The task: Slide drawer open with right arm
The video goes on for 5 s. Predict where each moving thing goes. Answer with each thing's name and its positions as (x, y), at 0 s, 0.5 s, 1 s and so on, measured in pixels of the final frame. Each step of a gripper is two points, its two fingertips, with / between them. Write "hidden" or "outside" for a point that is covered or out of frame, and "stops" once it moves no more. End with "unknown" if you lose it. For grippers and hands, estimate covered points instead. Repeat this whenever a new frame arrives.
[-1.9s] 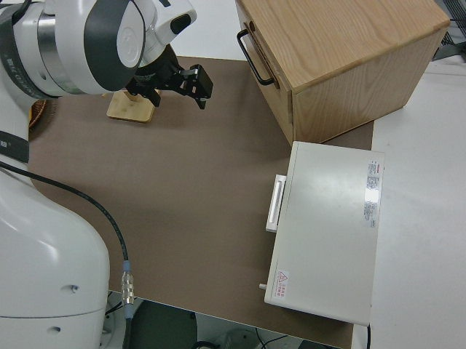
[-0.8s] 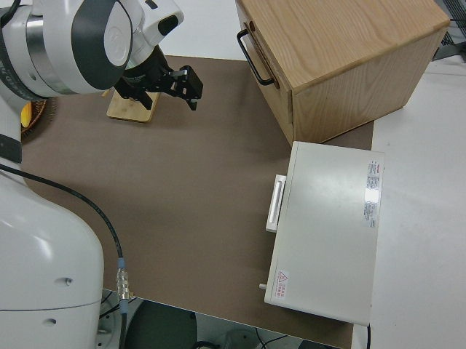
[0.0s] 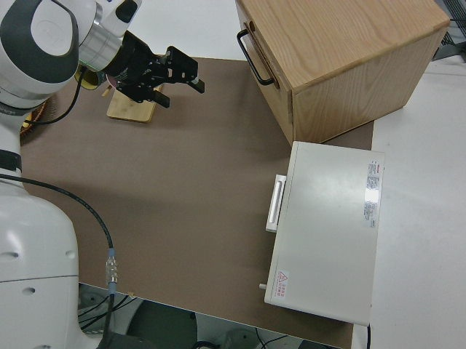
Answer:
wooden drawer with black handle: (309, 44) (309, 44) (309, 44) (309, 44) (309, 44) (309, 44) (309, 44) (305, 45) (299, 48) (293, 51) (271, 61)
small green carton: hidden hidden hidden hidden hidden hidden hidden hidden hidden (277, 71) (253, 81)
black two-finger gripper: (203, 91)/(168, 105) (201, 76)/(174, 98) (202, 59)/(183, 87) (205, 36)/(197, 71) (213, 23)/(212, 60) (227, 25)/(230, 59) (240, 30)/(243, 57) (243, 36)/(246, 56) (239, 42)/(241, 55) (235, 48)/(237, 54) (212, 59)/(214, 64)

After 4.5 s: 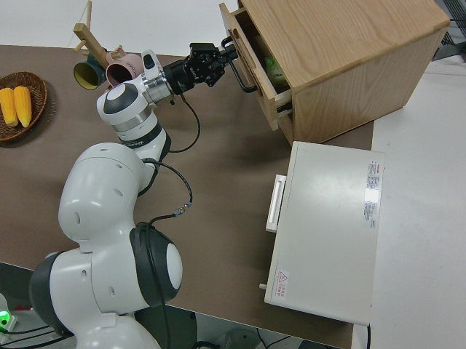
wooden drawer with black handle: (293, 51) (270, 62) (247, 72) (226, 81) (218, 84) stops
small green carton: (277, 71) (252, 81) (227, 92) (206, 101) (198, 105) stops
black two-finger gripper: (235, 49)/(237, 54) (210, 59)/(212, 64) (185, 70)/(187, 75) (164, 79)/(166, 84) (152, 81)/(156, 90) (146, 79)/(154, 94) (139, 76)/(152, 97) (133, 77)/(142, 100) (127, 81)/(125, 101) (122, 85)/(109, 102) (133, 89)/(108, 99)

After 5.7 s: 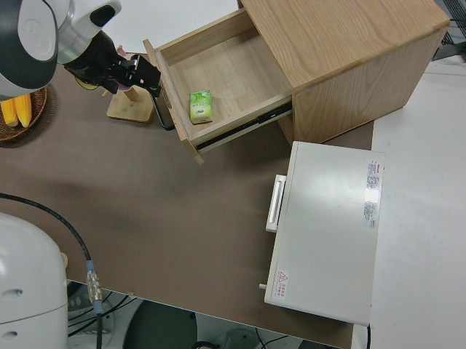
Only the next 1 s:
black two-finger gripper: (157, 95)/(116, 92) (182, 111)/(139, 106) (207, 127)/(162, 121)

